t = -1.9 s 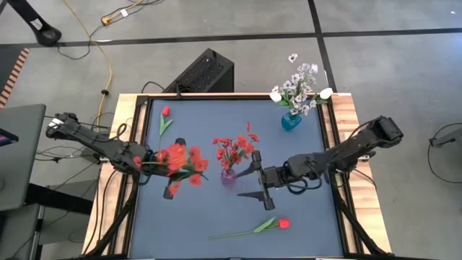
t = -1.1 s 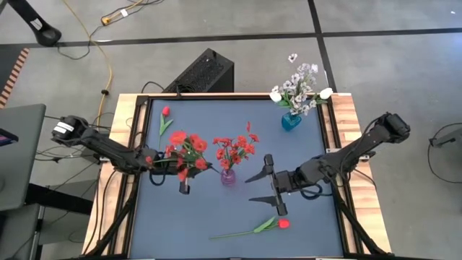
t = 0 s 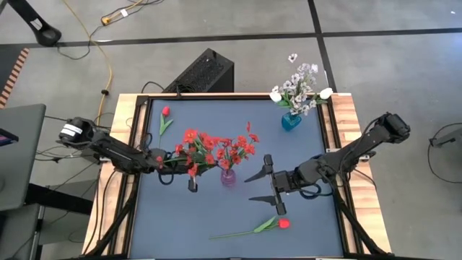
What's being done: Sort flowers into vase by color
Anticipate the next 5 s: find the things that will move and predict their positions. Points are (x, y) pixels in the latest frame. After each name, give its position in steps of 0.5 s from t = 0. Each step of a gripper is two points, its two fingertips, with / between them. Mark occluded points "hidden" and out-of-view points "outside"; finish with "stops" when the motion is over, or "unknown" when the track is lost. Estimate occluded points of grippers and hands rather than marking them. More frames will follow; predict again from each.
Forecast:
red poppy bunch with large blooms: (196, 154) (201, 155) (206, 156) (213, 155) (217, 154) stops
red flower bunch with small blooms: (235, 149) (236, 151) (236, 152) (239, 155) (241, 158) (239, 157) stops
robot's left gripper: (218, 163)/(218, 163) (219, 162)/(219, 162) (220, 163)/(220, 163) (227, 166)/(227, 166) (226, 163)/(226, 170) (218, 160)/(217, 170) (189, 146)/(189, 156) (179, 142)/(179, 152) (182, 136)/(183, 147) (162, 119)/(169, 125) (159, 128)/(166, 132)

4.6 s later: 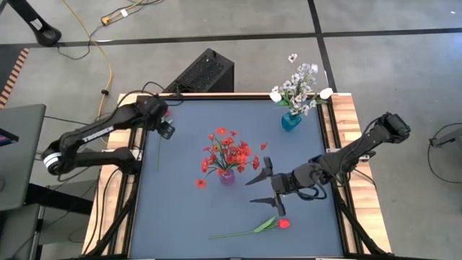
red tulip: (163, 134) (164, 134) (164, 134) (167, 133) (178, 124) (188, 103) (178, 128) (168, 152) (165, 197) (191, 214) (224, 227)
robot's left gripper: (159, 122)/(166, 126) (159, 130)/(166, 134) (158, 136)/(165, 140) (161, 140)/(165, 143) (172, 133)/(172, 133) (187, 107)/(187, 107) (189, 123)/(189, 123) (179, 155)/(179, 155) (176, 202)/(176, 202) (200, 215)/(200, 215) (224, 222)/(224, 222)
robot's right gripper: (249, 199)/(246, 182) (252, 203)/(248, 186) (254, 203)/(250, 187) (255, 205)/(251, 189) (256, 207)/(252, 191) (257, 209)/(253, 194) (256, 210)/(251, 194) (256, 211)/(251, 195) (261, 222)/(254, 205) (251, 235)/(244, 217) (235, 231)/(229, 214)

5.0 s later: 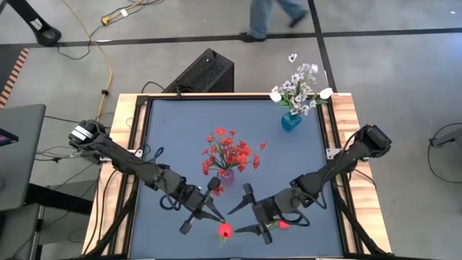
red tulip: (224, 227) (230, 219) (231, 215) (229, 212) (226, 210) (231, 195) (237, 179) (236, 174) (229, 172) stops
robot's left gripper: (224, 222)/(224, 222) (231, 210)/(231, 210) (232, 207)/(232, 207) (227, 203)/(225, 208) (186, 225)/(179, 230) (183, 195)/(179, 201) (196, 173)/(194, 179) stops
robot's right gripper: (235, 231)/(229, 214) (228, 220)/(224, 203) (226, 212)/(225, 206) (233, 219)/(232, 218) (225, 197)/(225, 196) (228, 182)/(228, 182) (232, 170)/(232, 169) (230, 168)/(230, 167) (225, 167)/(225, 166) (225, 165)/(225, 163) (223, 168)/(225, 157)

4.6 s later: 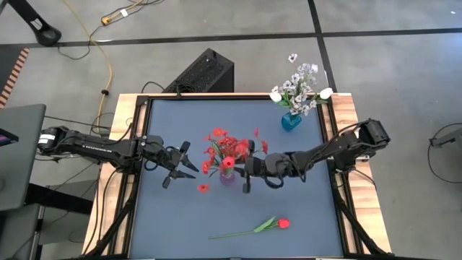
red tulip: (255, 228) (255, 228) (255, 228) (255, 228) (255, 228) (255, 228) (254, 224) (253, 219) (248, 210) (235, 195) (228, 194)
robot's left gripper: (198, 172)/(196, 177) (198, 173)/(195, 178) (197, 175)/(194, 180) (197, 175)/(194, 180) (197, 175)/(194, 180) (195, 181)/(192, 186) (193, 186)/(190, 191) (194, 184)/(191, 189) (195, 182)/(193, 187) (199, 179)/(198, 182) (211, 191)/(210, 194)
robot's right gripper: (225, 165)/(226, 162) (223, 170)/(225, 157) (232, 173)/(234, 159) (238, 183)/(238, 168) (252, 212)/(252, 197) (244, 241)/(244, 226) (252, 240)/(252, 227) (261, 234)/(261, 234) (241, 206)/(241, 206) (226, 188)/(226, 188) (224, 194)/(224, 194)

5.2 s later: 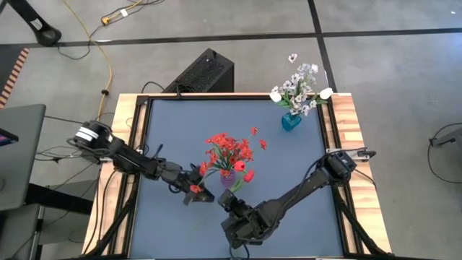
red tulip: (227, 196) (227, 197) (227, 198) (218, 211) (201, 212) (165, 180) (177, 130) (181, 126) (197, 132) (206, 136) (214, 139)
robot's left gripper: (214, 198)/(213, 201) (218, 208)/(217, 210) (217, 209)/(217, 209) (208, 218)/(208, 218) (190, 218)/(190, 218) (173, 191)/(173, 191) (185, 136)/(185, 136) (189, 131)/(189, 131) (205, 139)/(205, 139) (213, 141)/(213, 141) (220, 145)/(220, 145)
robot's right gripper: (223, 198)/(223, 198) (222, 199)/(222, 199) (221, 203)/(220, 202) (229, 215)/(226, 206) (249, 211)/(250, 199) (254, 198)/(257, 186) (257, 191)/(261, 180) (261, 184)/(263, 172) (258, 174)/(259, 167) (258, 175)/(259, 172) (258, 176)/(258, 172)

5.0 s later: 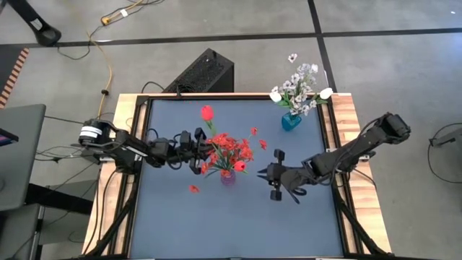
red poppy bunch with large blooms: (218, 159) (218, 160) (219, 163) (220, 164) (221, 169) (223, 170) (221, 167) stops
red tulip: (214, 139) (216, 144) (220, 148) (222, 152) (230, 153) (223, 154) stops
robot's left gripper: (220, 145)/(220, 145) (222, 150)/(222, 150) (224, 155)/(224, 155) (225, 159)/(225, 159) (230, 161)/(230, 162) (227, 155)/(226, 161) (217, 157)/(216, 162) (206, 149)/(205, 155) (195, 137)/(194, 144) (184, 137)/(184, 144) (181, 141)/(181, 147)
robot's right gripper: (258, 176)/(258, 172) (259, 180)/(259, 177) (259, 180)/(259, 177) (259, 180)/(259, 177) (258, 180)/(259, 177) (260, 184)/(260, 181) (260, 184)/(260, 181) (259, 185)/(259, 181) (265, 174)/(265, 172) (268, 159)/(268, 158) (271, 153)/(271, 153)

